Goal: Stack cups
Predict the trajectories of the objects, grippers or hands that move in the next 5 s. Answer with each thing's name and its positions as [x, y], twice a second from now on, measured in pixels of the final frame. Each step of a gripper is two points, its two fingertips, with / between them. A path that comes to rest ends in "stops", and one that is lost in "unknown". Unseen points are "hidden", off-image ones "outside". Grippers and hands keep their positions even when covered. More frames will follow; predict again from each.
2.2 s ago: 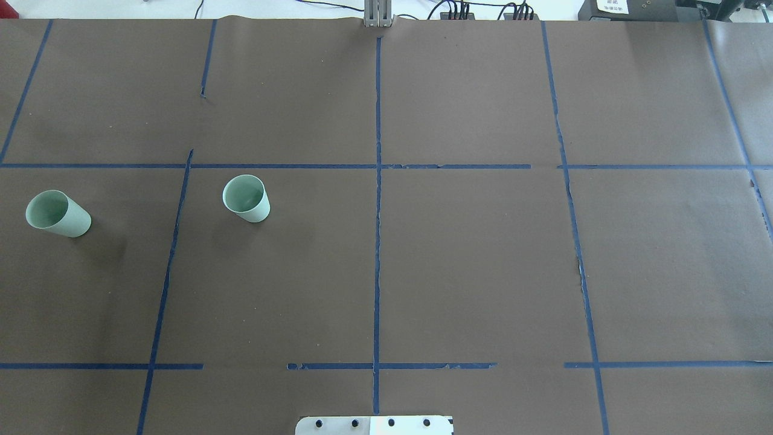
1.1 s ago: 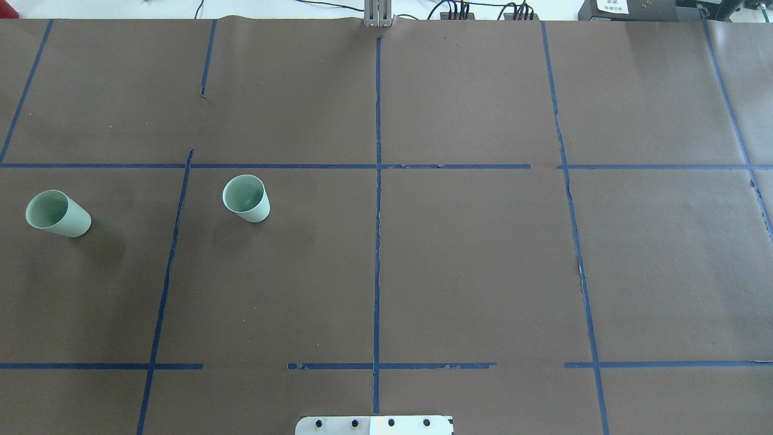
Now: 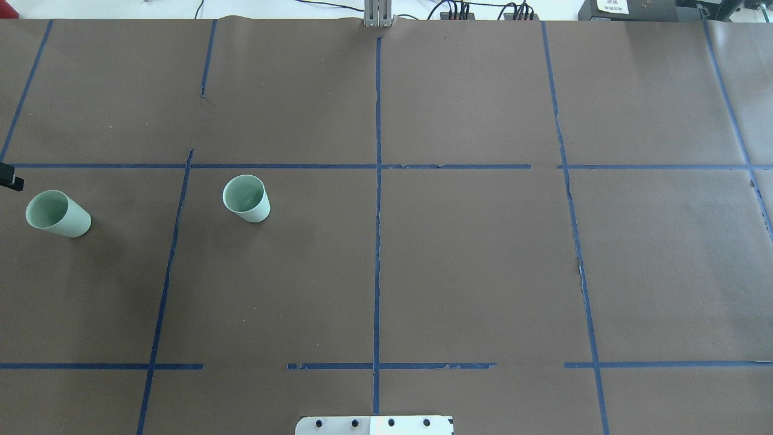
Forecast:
pale green cup: [58, 214] [58, 214] [58, 214] [58, 214] [58, 211] [56, 205] [71, 164] [140, 136] [211, 159] [225, 167] [231, 174]
robot's left gripper: outside/[17, 183] outside/[32, 194] [5, 205]/[49, 204] [13, 209]/[56, 210] [33, 211]/[46, 211] [37, 205]/[38, 205] [41, 168]/[43, 168] [111, 131]/[113, 131] [194, 167]/[196, 167] [207, 173]/[208, 173] [211, 178]/[212, 177]

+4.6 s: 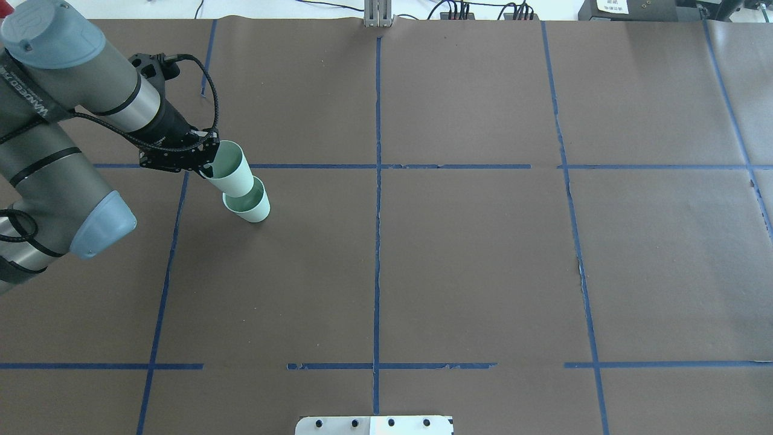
pale green cup: [227, 168] [232, 177] [238, 186] [243, 195] stops
robot's left gripper: [208, 174]/[209, 174] [211, 179]/[213, 178] [210, 184]/[219, 182] [184, 178]/[225, 169] [84, 122]/[134, 121] outside outside outside outside outside outside

